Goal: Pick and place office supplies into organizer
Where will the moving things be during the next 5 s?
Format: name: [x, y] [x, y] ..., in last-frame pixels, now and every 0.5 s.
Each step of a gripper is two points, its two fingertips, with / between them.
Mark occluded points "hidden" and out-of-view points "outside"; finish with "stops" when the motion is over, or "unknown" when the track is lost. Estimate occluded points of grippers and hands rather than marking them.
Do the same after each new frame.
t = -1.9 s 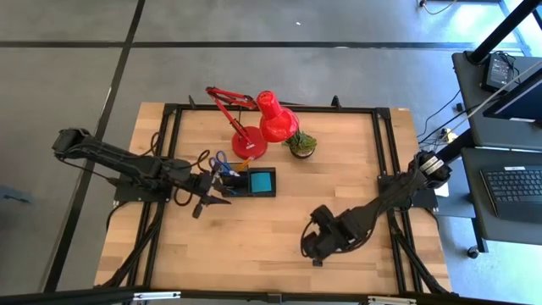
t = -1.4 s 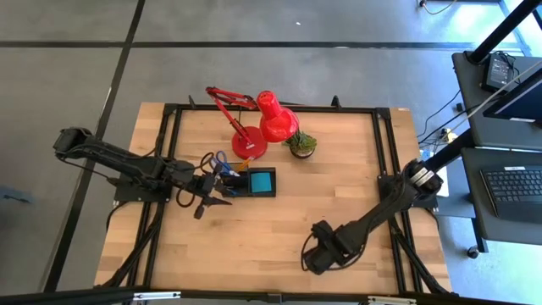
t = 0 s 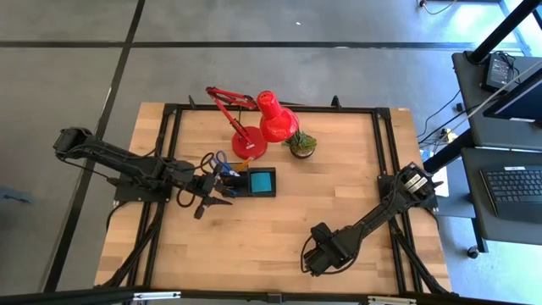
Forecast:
robot's left gripper: [235, 199]/[233, 204] [235, 199]/[233, 204] [236, 198]/[234, 203] [245, 215]/[242, 220] [253, 219]/[251, 224] stops
robot's right gripper: [323, 255]/[331, 249] [325, 254]/[332, 250] [330, 246]/[338, 241] [297, 240]/[303, 232] [269, 234]/[273, 226] [262, 234]/[266, 225] [260, 234]/[264, 225] [260, 234]/[264, 225] [260, 234]/[264, 225] [260, 234]/[264, 226] [263, 245]/[269, 230]

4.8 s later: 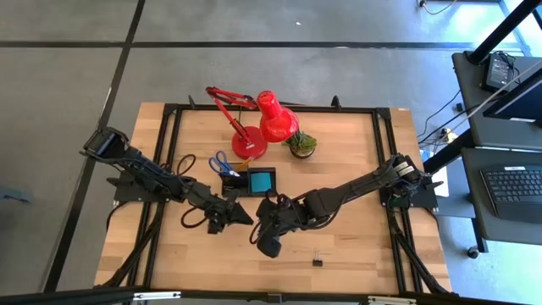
robot's left gripper: [253, 223]/[253, 223] [256, 209]/[256, 209] [243, 192]/[243, 192] [231, 188]/[231, 188] [230, 196]/[230, 196] [229, 193]/[229, 193] [230, 189]/[230, 189] [229, 189]/[229, 191] [230, 182]/[230, 186] [245, 202]/[243, 207] [254, 215]/[252, 220]
robot's right gripper: [258, 237]/[264, 224] [279, 244]/[286, 230] [279, 238]/[287, 224] [279, 237]/[287, 222] [279, 237]/[287, 222] [279, 237]/[286, 222] [279, 237]/[286, 221] [278, 236]/[286, 221] [278, 236]/[286, 221] [290, 252]/[298, 236] [301, 269]/[315, 260]

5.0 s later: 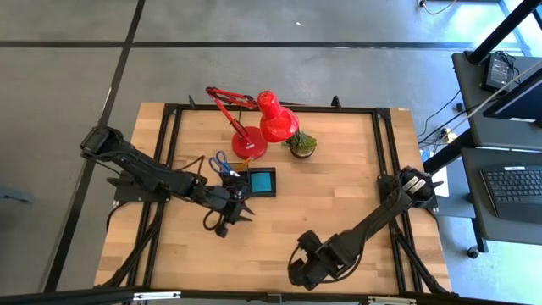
robot's left gripper: [254, 215]/[252, 220] [256, 217]/[253, 222] [255, 217]/[253, 222] [255, 217]/[253, 222] [255, 217]/[253, 222] [255, 217]/[253, 222] [255, 217]/[253, 221] [256, 218]/[252, 222] [259, 229]/[254, 232] stops
robot's right gripper: [301, 269]/[315, 260] [311, 265]/[328, 263] [310, 265]/[326, 264] [312, 267]/[328, 266] [316, 269]/[327, 268] [318, 269]/[327, 268] [312, 262]/[320, 259] [290, 254]/[297, 248] [267, 250]/[273, 242] [260, 247]/[265, 239] [259, 247]/[264, 239]

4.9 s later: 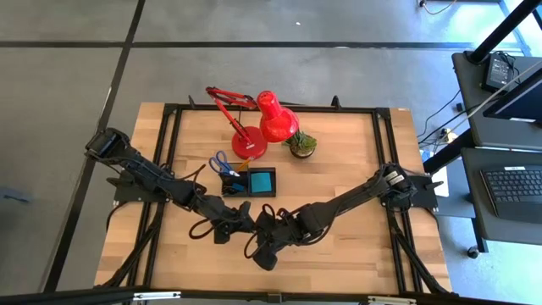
black binder clip: hidden hidden hidden hidden hidden [256, 223] hidden hidden hidden [230, 191] [230, 191]
robot's left gripper: [259, 230]/[255, 232] [257, 231]/[257, 232] [256, 234]/[255, 235] [255, 235]/[254, 236] [256, 233]/[256, 233] [256, 232]/[256, 232] [252, 199]/[252, 199] [236, 190]/[236, 190] [236, 187]/[236, 189] [232, 187]/[232, 190] [217, 172]/[216, 175]
robot's right gripper: [259, 247]/[264, 239] [259, 247]/[264, 239] [259, 247]/[264, 239] [259, 247]/[264, 239] [259, 247]/[264, 239] [260, 251]/[266, 238] [282, 242]/[288, 228] [289, 233]/[295, 220] [288, 233]/[295, 220] [295, 211]/[301, 197] [296, 199]/[297, 184]

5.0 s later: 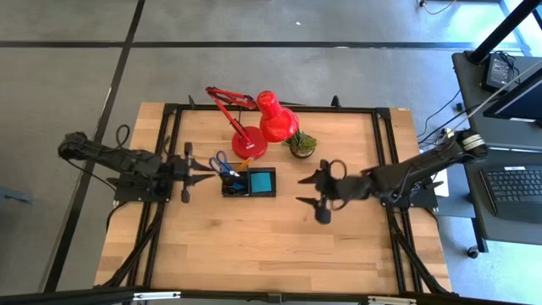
robot's right gripper: [296, 199]/[297, 184] [317, 174]/[318, 160] [333, 172]/[333, 158] [339, 176]/[338, 162] stops

